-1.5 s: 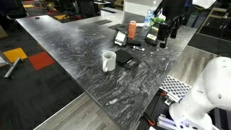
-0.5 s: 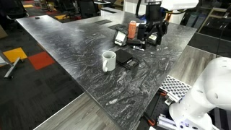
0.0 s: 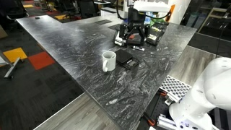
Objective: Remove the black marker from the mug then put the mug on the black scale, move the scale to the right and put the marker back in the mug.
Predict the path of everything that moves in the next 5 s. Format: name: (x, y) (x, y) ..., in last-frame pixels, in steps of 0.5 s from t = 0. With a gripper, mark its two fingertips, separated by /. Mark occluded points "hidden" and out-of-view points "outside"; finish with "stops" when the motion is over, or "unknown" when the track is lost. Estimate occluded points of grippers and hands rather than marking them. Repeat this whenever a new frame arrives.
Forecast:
marker with black cap: (109, 61) (109, 61) (109, 61) (109, 61) (109, 61) (109, 61) (109, 61) (109, 61) (107, 53) (107, 48) (110, 61)
gripper: (141, 46)/(126, 47) (133, 49)/(119, 51) (126, 55)/(114, 59) (117, 54)/(112, 55) (119, 50)/(107, 53) (119, 53)/(106, 56) (115, 56)/(109, 58) (113, 57)/(112, 58) (112, 51)/(111, 52) (112, 39)/(110, 40) (117, 57)/(115, 57)

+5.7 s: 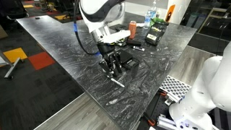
gripper: (120, 73)/(116, 76) (121, 67)/(112, 74) (119, 54)/(108, 61) (114, 48)/(102, 55) (114, 48)/(102, 56) (112, 50)/(97, 55) (109, 52)/(93, 53) (108, 61)/(93, 60) (107, 66)/(97, 65) (104, 66)/(101, 66) (105, 64)/(102, 64)

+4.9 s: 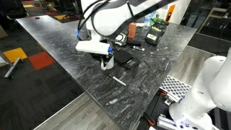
white mug: (107, 60) (111, 52) (118, 45) (125, 45) (123, 47) (121, 48) (120, 49) stops
gripper: (104, 65)/(102, 65) (107, 57)/(105, 56) (115, 47)/(113, 47) (122, 47)/(120, 46) (121, 50)/(119, 50) (117, 52)/(115, 51) (116, 53)/(110, 51) (118, 52)/(106, 49) (118, 50)/(104, 47) (114, 55)/(101, 52) (114, 65)/(103, 61)

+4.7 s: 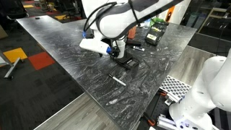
white mug: (118, 49) (118, 49) (119, 49) (119, 49) hidden hidden (129, 46) stops
black scale: (125, 59) (125, 59) (125, 59) (125, 59) (128, 58) (133, 56) stops
gripper: (114, 59)/(101, 56) (116, 67)/(106, 62) (120, 65)/(110, 61) (122, 64)/(112, 60) (124, 63)/(115, 58) (132, 61)/(123, 56) (127, 59)/(118, 55) (112, 62)/(101, 57) (112, 70)/(97, 68) (123, 65)/(108, 69) (121, 65)/(108, 73)

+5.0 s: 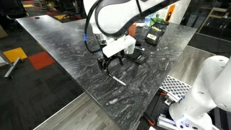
marker with black cap: (117, 80) (117, 80) (117, 80) (117, 80) (116, 80) (111, 77) (111, 57) (114, 39) (125, 33) (132, 34) (130, 41)
gripper: (121, 65)/(108, 73) (114, 66)/(106, 76) (113, 71)/(107, 81) (114, 75)/(108, 81) (113, 75)/(111, 76) (108, 73)/(106, 74) (106, 52)/(104, 53) (114, 33)/(113, 33) (129, 22)/(127, 22) (139, 26)/(137, 25) (139, 30)/(138, 30)

